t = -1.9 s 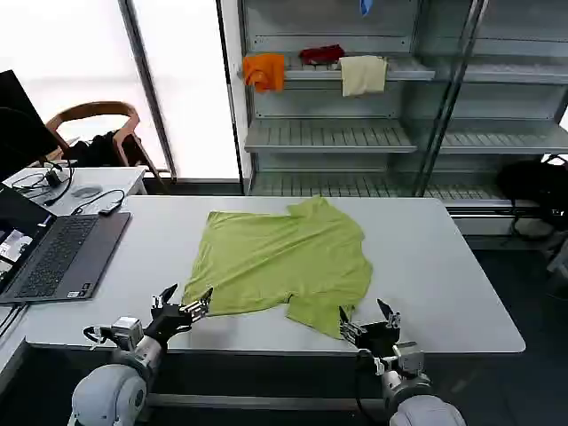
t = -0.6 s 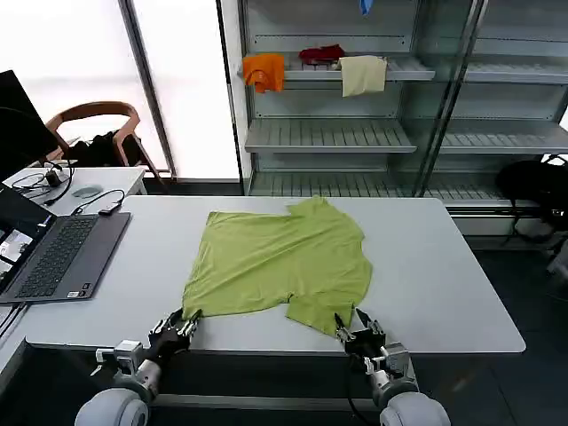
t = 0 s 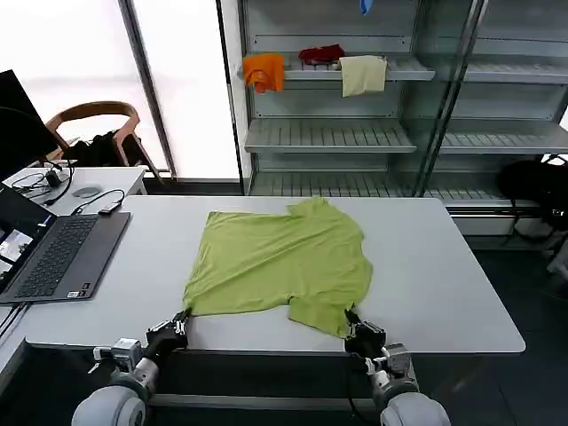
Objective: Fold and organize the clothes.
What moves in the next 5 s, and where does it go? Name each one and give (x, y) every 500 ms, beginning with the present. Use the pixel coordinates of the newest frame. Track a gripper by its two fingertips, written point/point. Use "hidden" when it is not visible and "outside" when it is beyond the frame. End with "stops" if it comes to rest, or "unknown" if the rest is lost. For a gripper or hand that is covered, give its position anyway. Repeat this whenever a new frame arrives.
green T-shirt: (283, 263) (284, 261) (286, 257) (286, 257) (285, 258) (285, 251) (285, 246) (285, 244) stops
robot's left gripper: (190, 308)/(190, 308) (191, 289)/(191, 289) (191, 266)/(191, 266) (194, 268)/(194, 268) (196, 269)/(196, 269) (195, 264)/(195, 264) (196, 253)/(196, 253) (197, 250)/(198, 250) (185, 248)/(213, 246) (177, 245)/(205, 243) (181, 256)/(209, 256)
robot's right gripper: (346, 299)/(346, 299) (351, 273)/(351, 273) (336, 275)/(367, 270) (342, 293)/(342, 293) (339, 296)/(339, 296) (348, 270)/(348, 270) (341, 251)/(341, 251) (333, 241)/(339, 240) (324, 236)/(351, 230) (339, 231)/(366, 224) (348, 246)/(376, 241)

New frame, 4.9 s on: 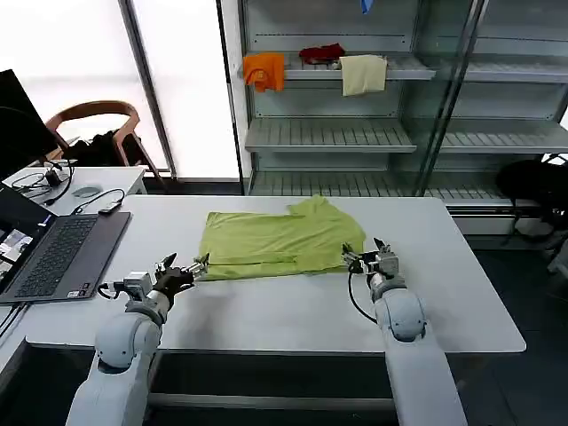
green T-shirt: (282, 241) (282, 241) (282, 241) (282, 241) (282, 241) (279, 243) (275, 256) (272, 275) (271, 282) stops
robot's left gripper: (180, 253)/(208, 252) (183, 268)/(211, 268) (185, 274)/(212, 273) (196, 276)/(204, 276) (199, 277)/(199, 277) (198, 274)/(198, 274) (186, 285)/(186, 285) (163, 317)/(195, 315) (146, 307)/(181, 304) (166, 250)/(196, 250) (183, 239)/(209, 241)
robot's right gripper: (346, 243)/(374, 238) (349, 253)/(375, 248) (353, 259)/(364, 257) (358, 264)/(358, 264) (354, 262)/(354, 262) (354, 263)/(354, 263) (353, 280)/(353, 280) (340, 315)/(371, 307) (347, 287)/(381, 281) (324, 235)/(353, 229) (313, 224)/(338, 219)

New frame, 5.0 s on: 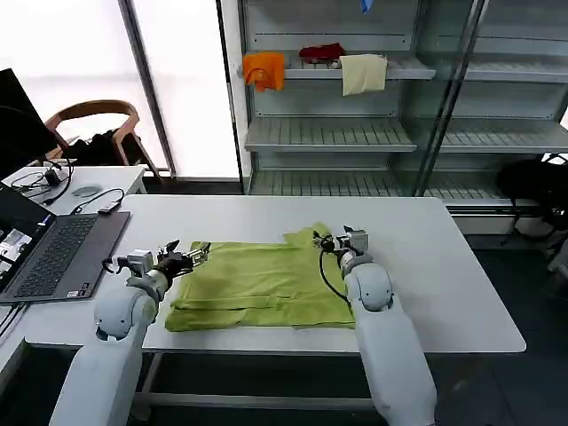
green T-shirt: (270, 282) (270, 282) (270, 282) (270, 283) (269, 283) (266, 284) (266, 292) (266, 299) (266, 301) (268, 302) (274, 303)
robot's left gripper: (183, 239)/(209, 241) (186, 239)/(212, 242) (187, 243)/(211, 246) (199, 247)/(200, 248) (202, 247)/(202, 247) (194, 240)/(194, 240) (196, 260)/(196, 260) (194, 274)/(194, 274) (179, 276)/(206, 281) (167, 273)/(196, 278) (165, 293)/(194, 293)
robot's right gripper: (313, 224)/(338, 219) (309, 223)/(334, 220) (310, 226)/(334, 223) (320, 230)/(320, 230) (313, 230)/(313, 230) (310, 226)/(310, 226) (327, 261)/(327, 261) (329, 274)/(329, 274) (318, 284)/(347, 278) (338, 270)/(369, 264) (348, 233)/(380, 231)

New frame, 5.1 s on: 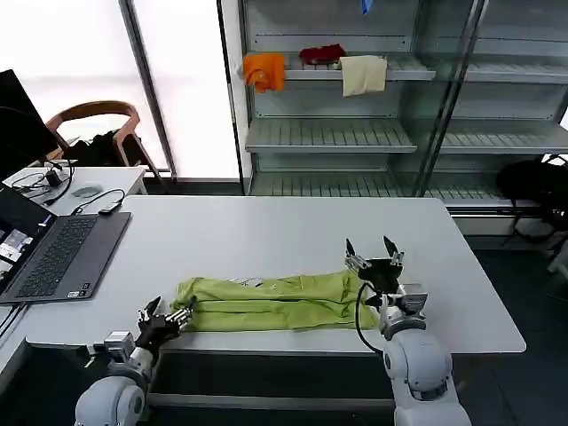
green T-shirt: (274, 303) (269, 302) (264, 302) (199, 294) (198, 292) (216, 296) (220, 296) (220, 296) (220, 296) (221, 296) (225, 296)
robot's left gripper: (174, 294)/(185, 294) (186, 298)/(186, 298) (178, 291)/(178, 291) (99, 260)/(99, 260) (163, 255)/(163, 255) (238, 274)/(249, 276) (251, 282)/(280, 287) (251, 280)/(280, 283) (176, 278)/(205, 277) (169, 283)/(197, 282) (188, 292)/(188, 292)
robot's right gripper: (350, 232)/(382, 229) (353, 229)/(385, 227) (358, 228)/(390, 226) (359, 231)/(391, 230) (359, 236)/(392, 234) (361, 241)/(393, 240) (357, 244)/(389, 242) (359, 243)/(391, 241) (357, 243)/(389, 241) (359, 247)/(390, 245) (358, 247)/(390, 246)

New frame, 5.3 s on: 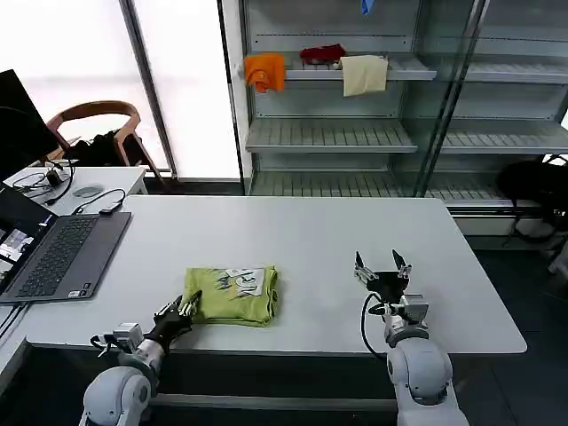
green T-shirt: (228, 296) (176, 278) (124, 261) (157, 266) (189, 271) (196, 274) (198, 275) (199, 275) (199, 275) (203, 274) (227, 272)
robot's left gripper: (195, 292)/(195, 292) (178, 281)/(178, 281) (99, 234)/(100, 235) (158, 256)/(159, 256) (213, 249)/(237, 269) (246, 249)/(274, 265) (192, 242)/(225, 251) (163, 255)/(197, 260) (157, 258)/(192, 262) (159, 260)/(193, 264) (154, 261)/(189, 264)
robot's right gripper: (358, 246)/(390, 244) (360, 244)/(391, 242) (357, 247)/(388, 245) (369, 255)/(400, 254) (363, 249)/(395, 248) (319, 245)/(349, 244) (243, 250)/(270, 252) (232, 271)/(259, 274) (235, 277)/(235, 277) (235, 276)/(235, 276) (253, 256)/(253, 256)

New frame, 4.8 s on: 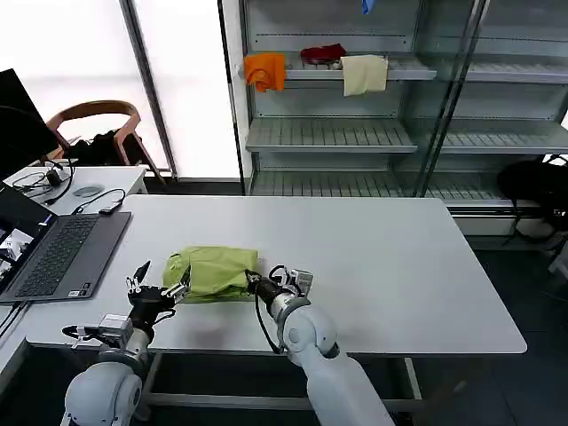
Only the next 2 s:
green T-shirt: (209, 273) (253, 270) (296, 267) stops
robot's right gripper: (244, 267)/(244, 267) (286, 255)/(286, 255) (320, 259)/(345, 261) (331, 259)/(359, 256) (375, 256)/(407, 250)

